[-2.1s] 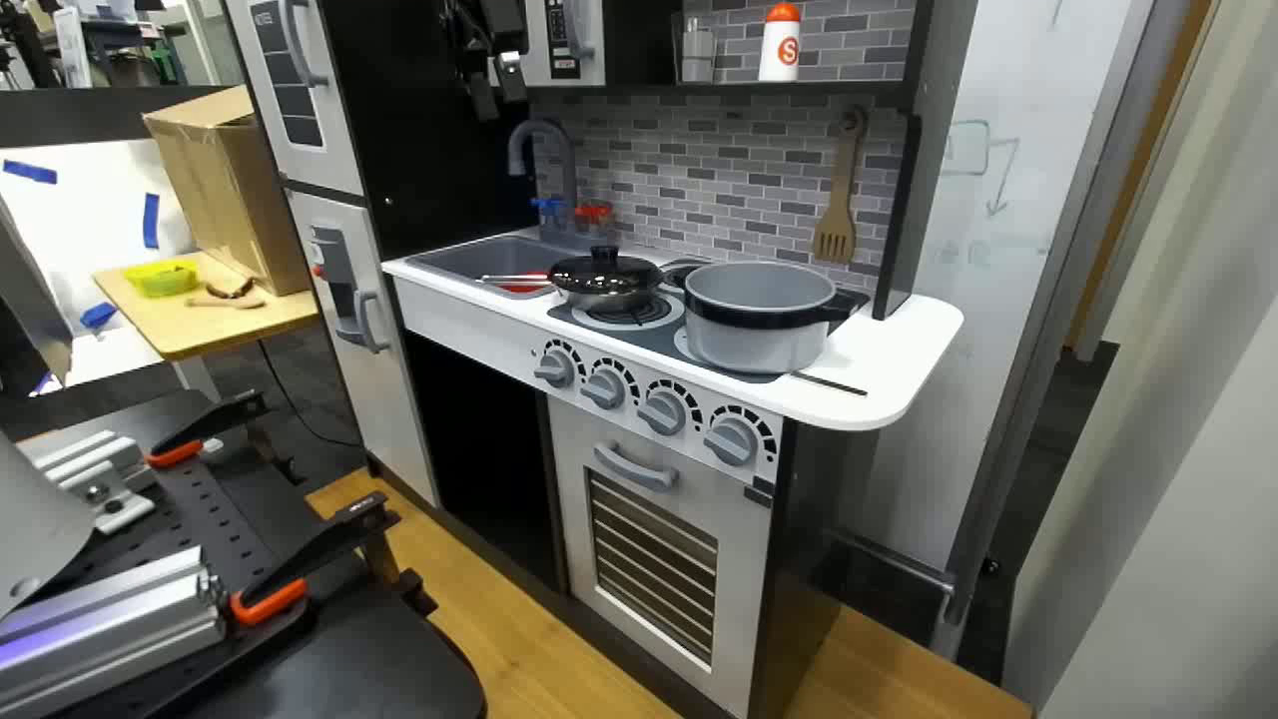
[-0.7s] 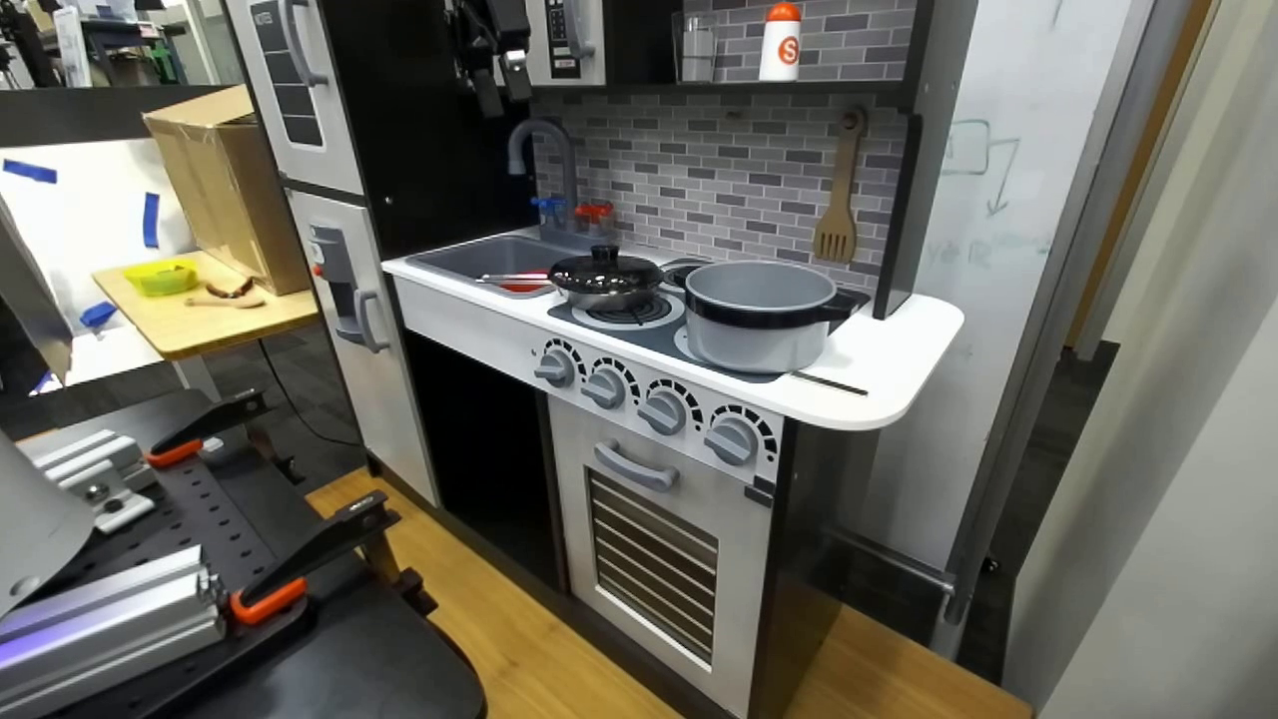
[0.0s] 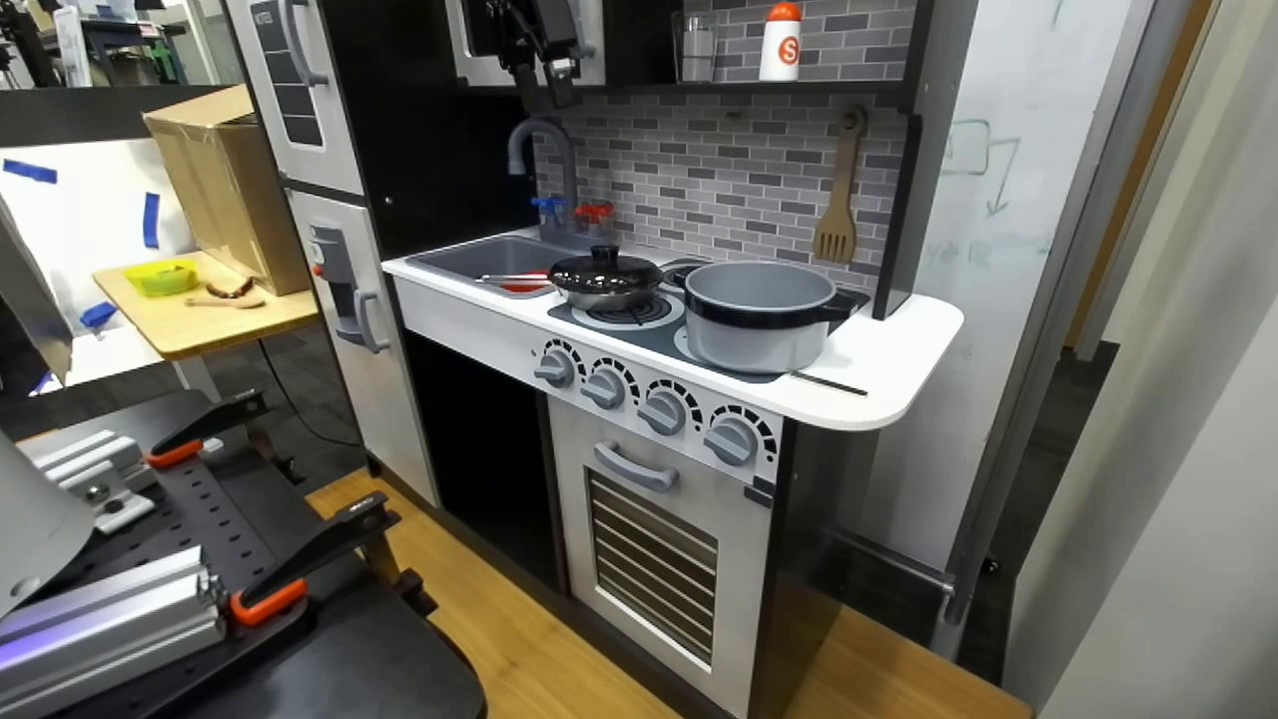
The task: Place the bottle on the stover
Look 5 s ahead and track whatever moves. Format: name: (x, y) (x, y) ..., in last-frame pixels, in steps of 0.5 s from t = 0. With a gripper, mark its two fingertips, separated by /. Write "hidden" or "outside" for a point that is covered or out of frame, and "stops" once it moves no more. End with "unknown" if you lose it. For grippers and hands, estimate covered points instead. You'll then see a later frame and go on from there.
black robot gripper: (533, 114)/(565, 104) (534, 110)/(566, 100) (510, 99)/(539, 92) (484, 87)/(506, 81) (509, 80)/(527, 60) (529, 65)/(552, 35) (521, 74)/(541, 46) (557, 42)/(571, 8) (572, 26)/(590, 0) stops

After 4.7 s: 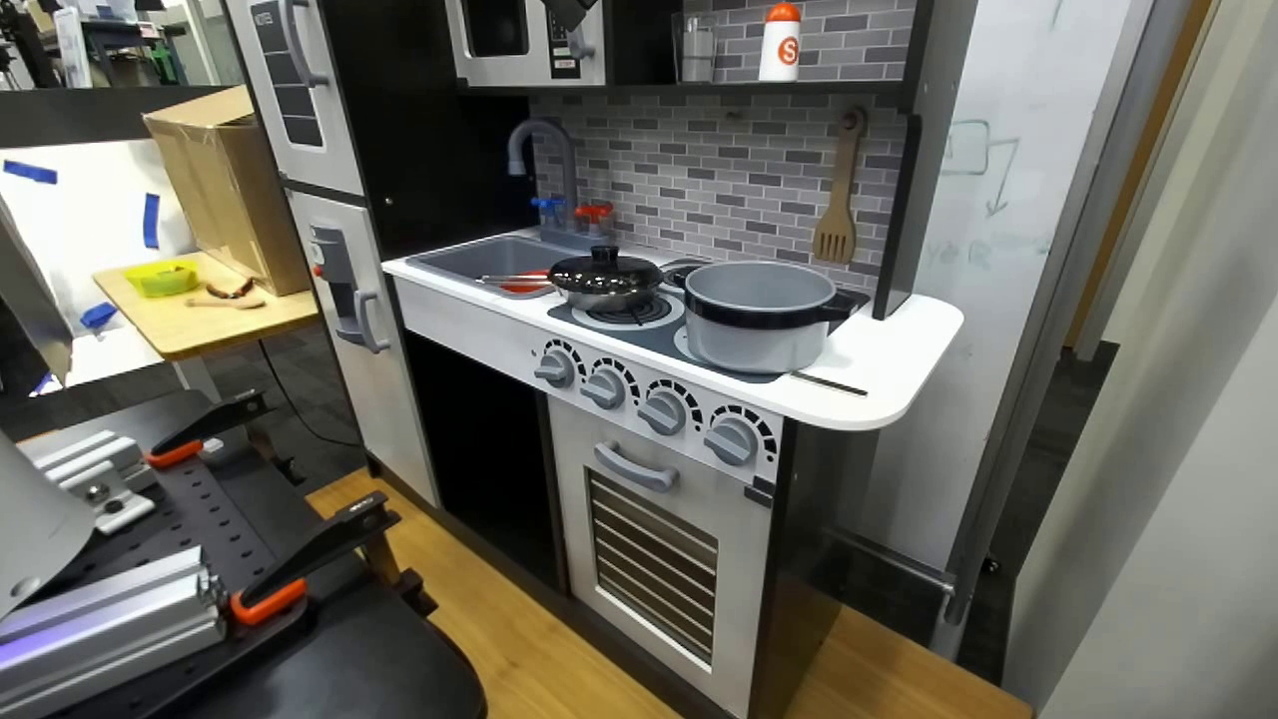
black robot gripper: (573, 28)/(593, 0) (573, 28)/(593, 0) (573, 28)/(593, 0) (578, 23)/(599, 0) (599, 23)/(624, 2) (634, 28)/(663, 4) (668, 33)/(702, 7) (689, 41)/(726, 17) (704, 52)/(744, 29) (721, 56)/(764, 33) (740, 59)/(782, 38)

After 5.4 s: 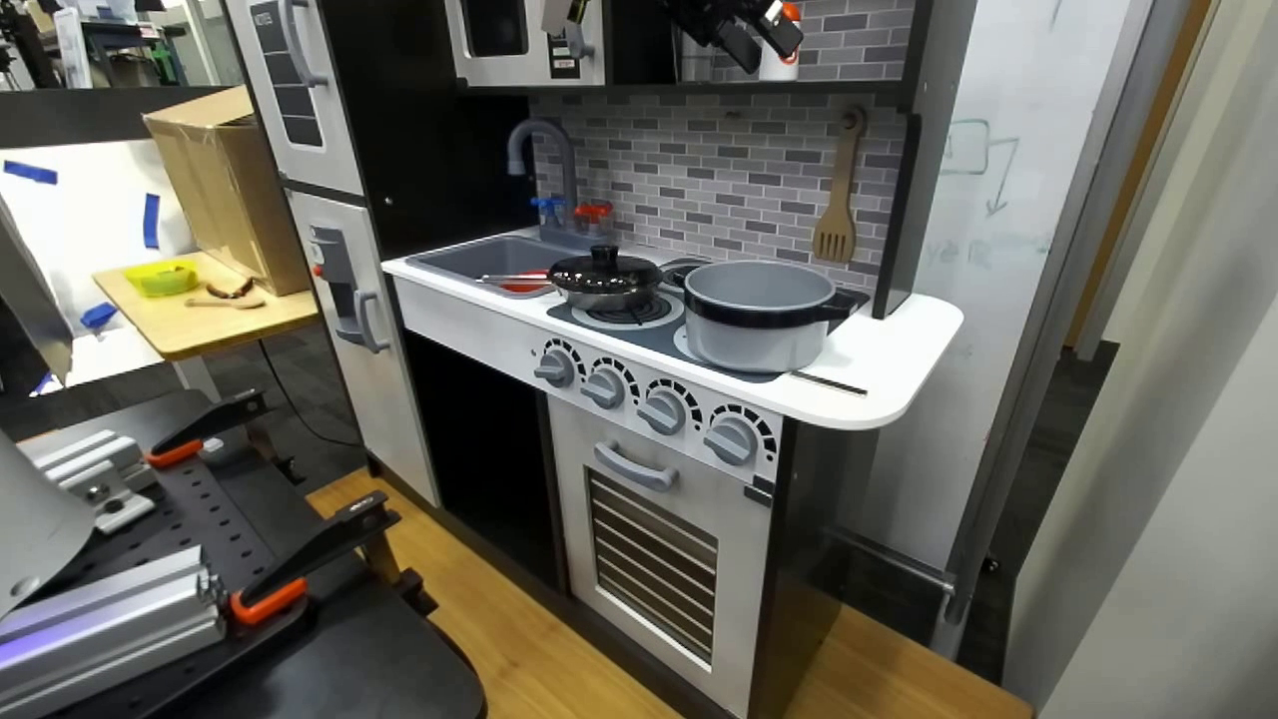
white salt bottle with orange cap: (781, 44) (784, 43) (789, 42) (789, 42) hidden hidden hidden (651, 9) (634, 29) (622, 50) (611, 81)
black robot gripper: (755, 66)/(795, 48) (767, 65)/(804, 50) (777, 68)/(803, 66) (777, 68)/(803, 66) outside outside outside (641, 28)/(663, 29) (621, 53)/(646, 54) (608, 75)/(634, 78) (597, 104)/(623, 109)

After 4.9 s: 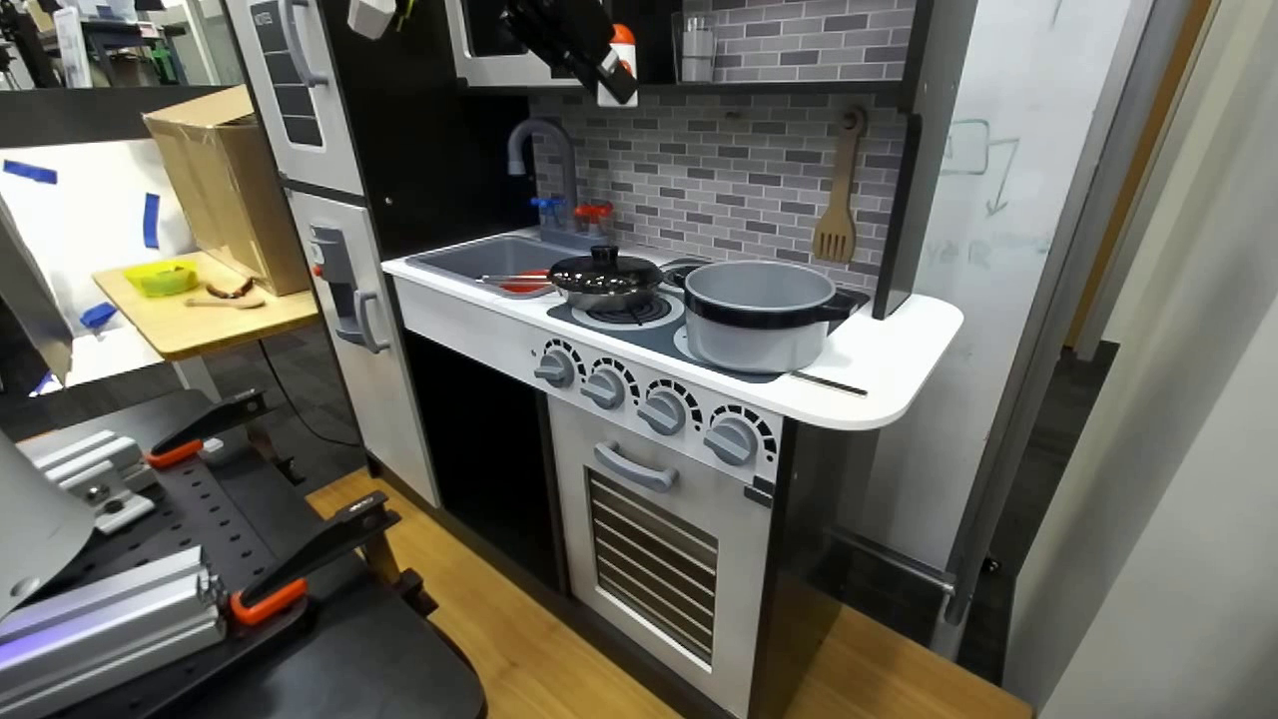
white salt bottle with orange cap: (617, 66) (605, 109) (615, 147) (649, 179) (688, 187) (696, 202) (694, 221) (698, 227) (703, 233) (705, 240) (699, 248)
black robot gripper: (603, 90)/(629, 94) (591, 130)/(617, 136) (601, 167)/(627, 172) (633, 199)/(662, 203) (670, 207)/(702, 212) (676, 221)/(708, 229) (674, 239)/(704, 250) (679, 245)/(710, 257) (685, 251)/(716, 263) (687, 258)/(719, 269) (681, 266)/(711, 278)

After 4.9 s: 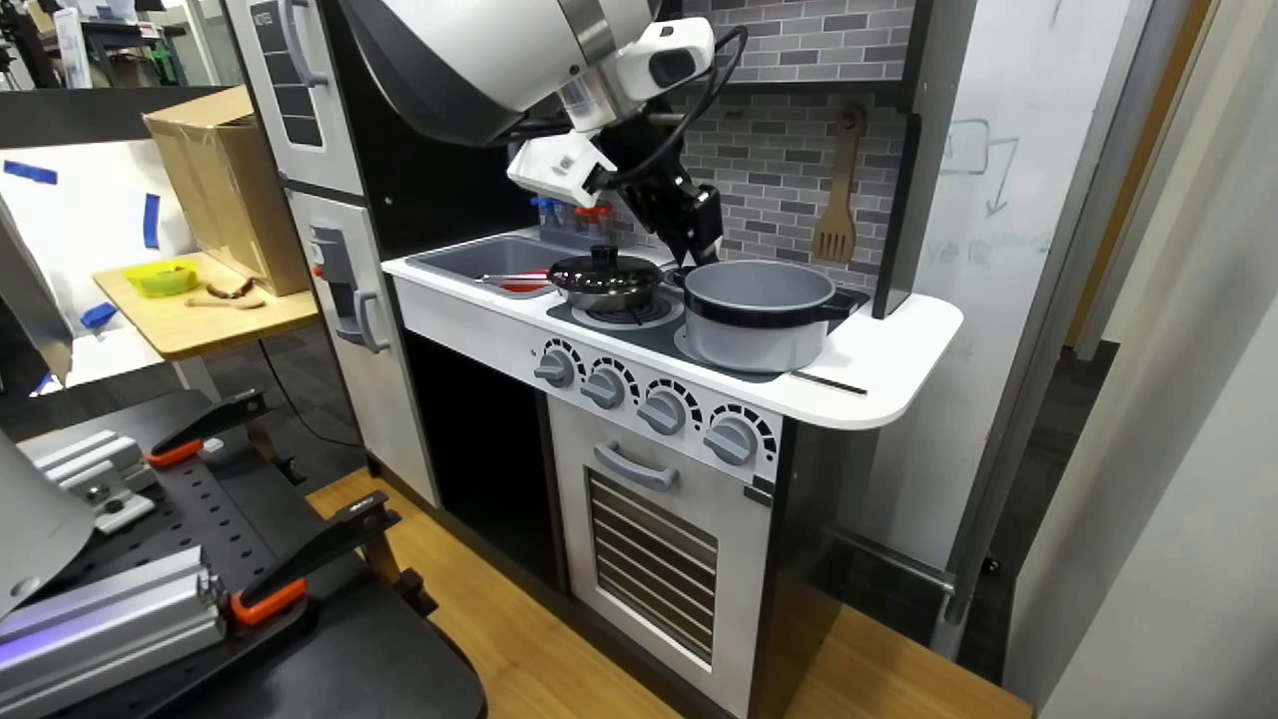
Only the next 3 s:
white salt bottle with orange cap: (699, 248) (697, 254) (695, 260) (696, 270) stops
gray pot with black handles: (759, 316) (759, 316) (759, 316) (773, 319) (785, 322) stops
black robot gripper: (681, 266)/(711, 278) (679, 271)/(709, 283) (677, 276)/(707, 288) (681, 264)/(725, 278) (685, 246)/(743, 262) (651, 162)/(710, 171) (607, 122)/(663, 126)

